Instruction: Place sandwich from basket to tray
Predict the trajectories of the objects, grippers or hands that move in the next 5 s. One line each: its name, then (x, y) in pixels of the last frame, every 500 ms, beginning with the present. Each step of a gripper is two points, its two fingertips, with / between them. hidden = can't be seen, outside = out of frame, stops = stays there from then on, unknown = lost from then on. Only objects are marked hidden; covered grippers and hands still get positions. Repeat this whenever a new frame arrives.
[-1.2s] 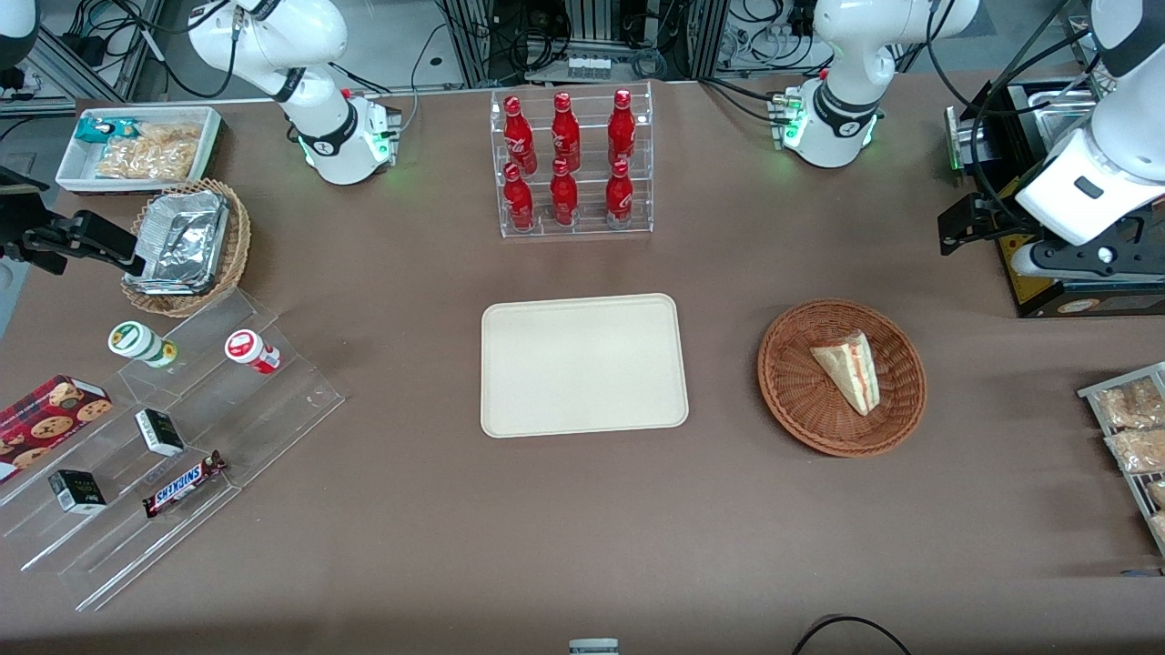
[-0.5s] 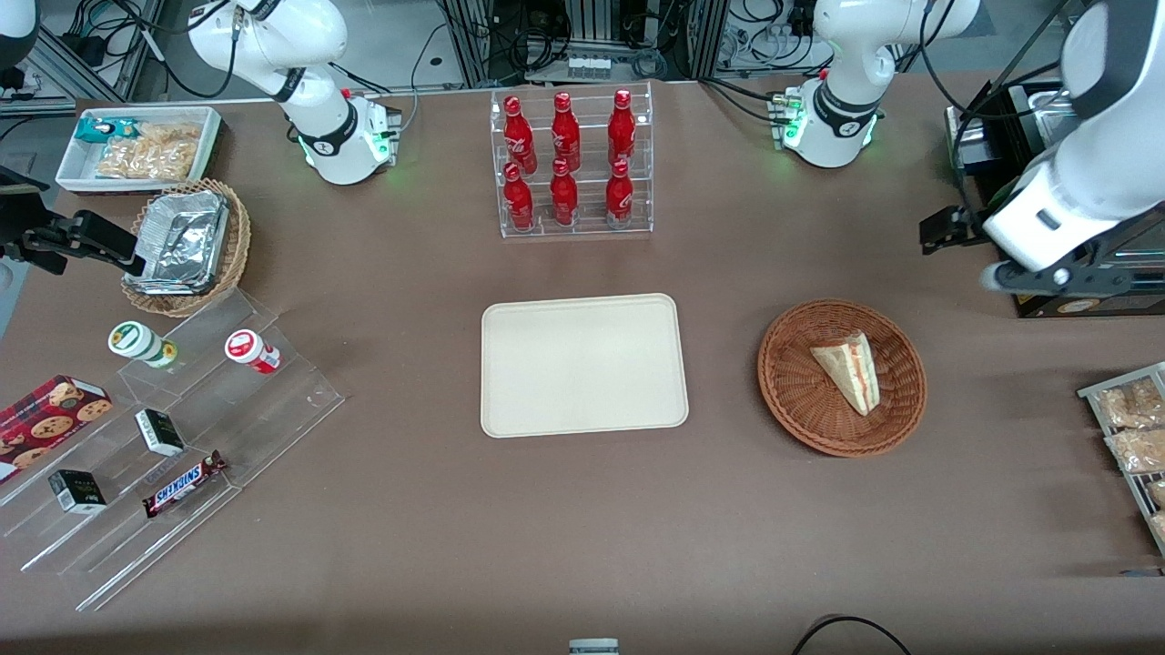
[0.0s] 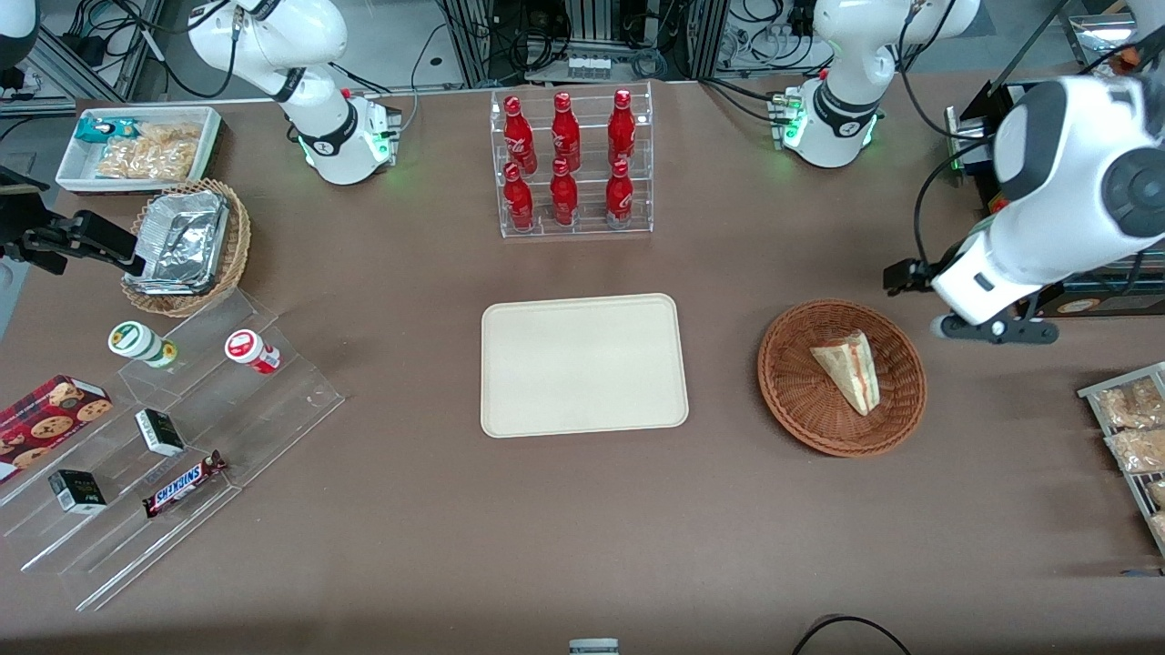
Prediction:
triangular sandwich: (850, 369) (850, 369) (850, 369) (850, 371) (850, 372) (822, 371) (739, 369) (646, 369) (597, 368) (584, 368) (584, 368)
gripper: (891, 291)/(955, 295) (853, 333)/(907, 337) (841, 350)/(888, 334) (837, 359)/(876, 333) (831, 364)/(856, 348) (827, 348)/(837, 346) (750, 341)/(758, 341) (638, 345)/(646, 344) (588, 348)/(595, 347) (566, 351)/(593, 348) (620, 361)/(673, 351)

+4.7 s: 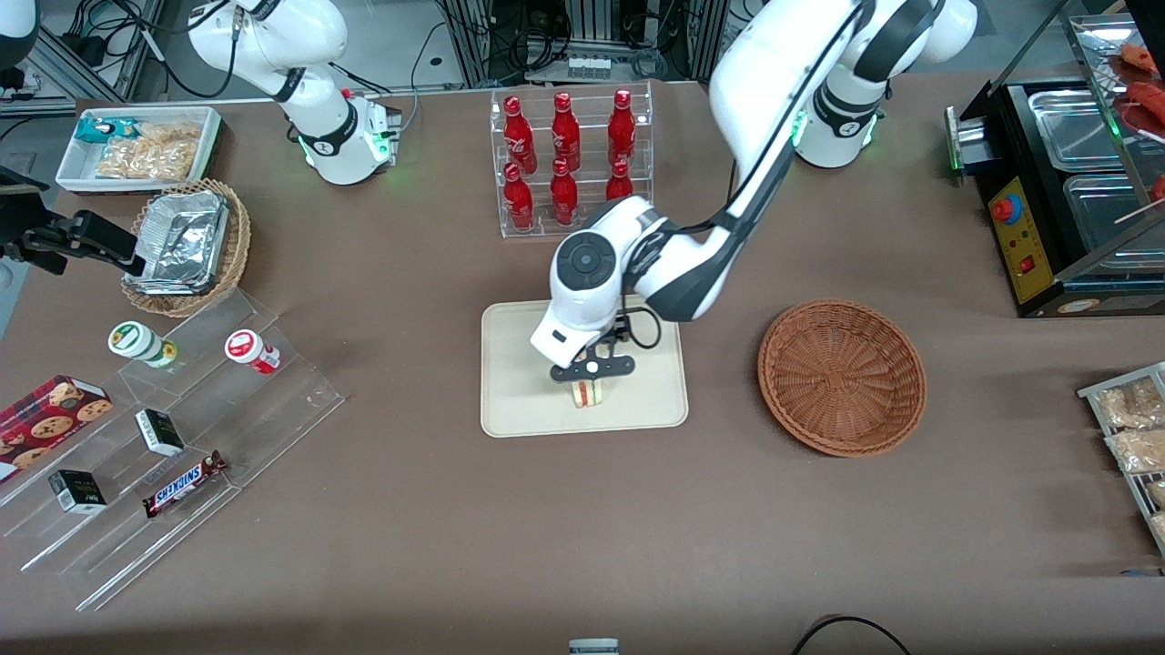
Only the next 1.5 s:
gripper: (564, 351)/(604, 346) (653, 377)/(707, 364) (745, 372)/(803, 365) (833, 331)/(896, 329)

